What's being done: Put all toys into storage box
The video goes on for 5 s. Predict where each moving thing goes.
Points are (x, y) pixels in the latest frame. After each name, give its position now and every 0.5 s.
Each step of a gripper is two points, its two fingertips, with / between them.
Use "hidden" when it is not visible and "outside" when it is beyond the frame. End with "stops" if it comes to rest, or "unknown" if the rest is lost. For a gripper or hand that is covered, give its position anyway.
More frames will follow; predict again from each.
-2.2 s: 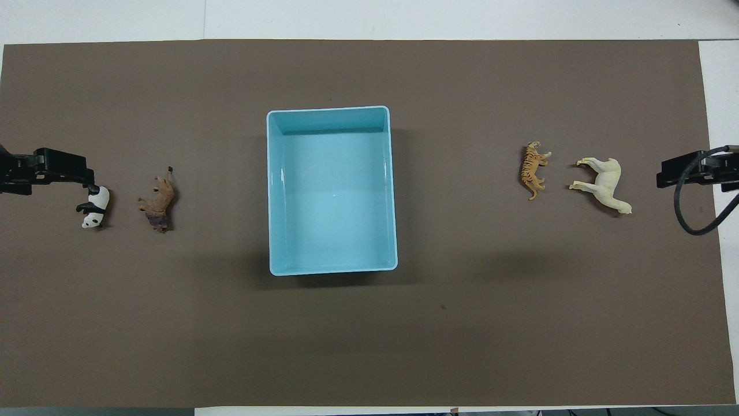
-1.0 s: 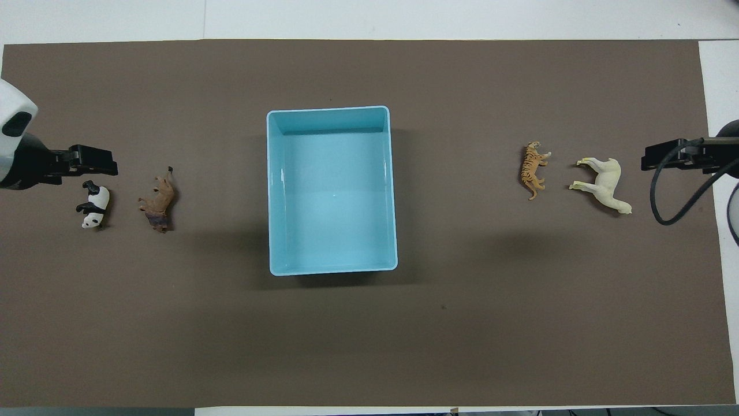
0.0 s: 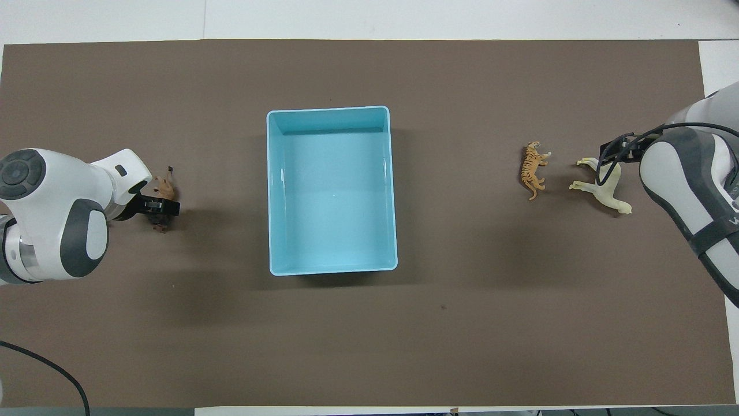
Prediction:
brown toy lion: (159, 203) (159, 203) (159, 201) (194, 183) (259, 177) (318, 212) (332, 236) stops
cream toy llama: (604, 184) (604, 184) (604, 184) (604, 184) (610, 177) (600, 159) (521, 147) (407, 139) (345, 156) hidden (350, 156)
robot's left gripper: (171, 208)/(130, 205) (175, 211)/(135, 208) (166, 207)/(143, 206) (185, 186)/(163, 188) (280, 178)/(257, 186) (322, 200)/(291, 210) (242, 175)/(193, 190) (120, 171)/(71, 175) (100, 193)/(55, 192) (108, 197)/(65, 195) (118, 207)/(76, 204)
robot's right gripper: (647, 166)/(604, 161) (639, 173)/(598, 167) (638, 175)/(597, 169) (632, 179)/(593, 172) (621, 173)/(601, 169) (628, 151)/(606, 145) (542, 146)/(521, 134) (433, 138)/(412, 124) (363, 162)/(342, 151) (381, 163)/(342, 143) (481, 106)/(434, 93)

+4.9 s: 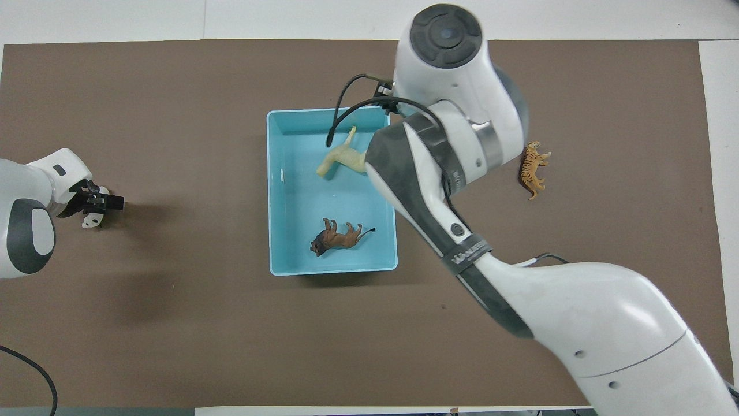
toy panda: (96, 207) (100, 200) (142, 180) (273, 171) (301, 198) (293, 210) stops
orange toy tiger: (532, 169) hidden (532, 169) (532, 169) (533, 166) (529, 143) hidden hidden hidden (343, 209) (343, 209)
robot's left gripper: (116, 204)/(73, 201) (105, 202)/(85, 202) (174, 159)/(153, 166) (289, 166)/(270, 176) (310, 168)/(275, 185) (208, 154)/(157, 176) (119, 192)/(58, 205) (80, 200)/(20, 210) (106, 205)/(47, 212) (116, 194)/(57, 194) (118, 188)/(59, 189)
robot's right gripper: (447, 121)/(402, 106) (535, 126)/(492, 112) (561, 160)/(522, 148) (556, 171)/(518, 159) (541, 167)/(527, 164) (527, 144)/(512, 138) (403, 161)/(388, 155) (360, 171)/(346, 167) (381, 165)/(341, 151) (500, 105)/(451, 98) (645, 109)/(585, 105)

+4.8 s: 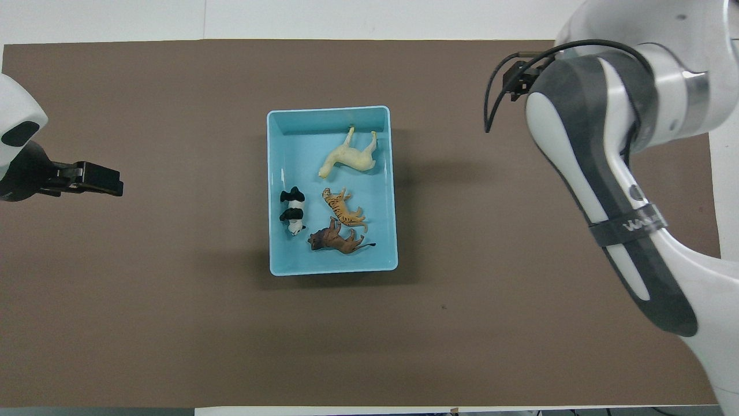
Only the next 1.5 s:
robot's right gripper: (603, 102)/(547, 100) (732, 112)/(663, 107) (720, 154)/(658, 149) (709, 173)/(649, 167)

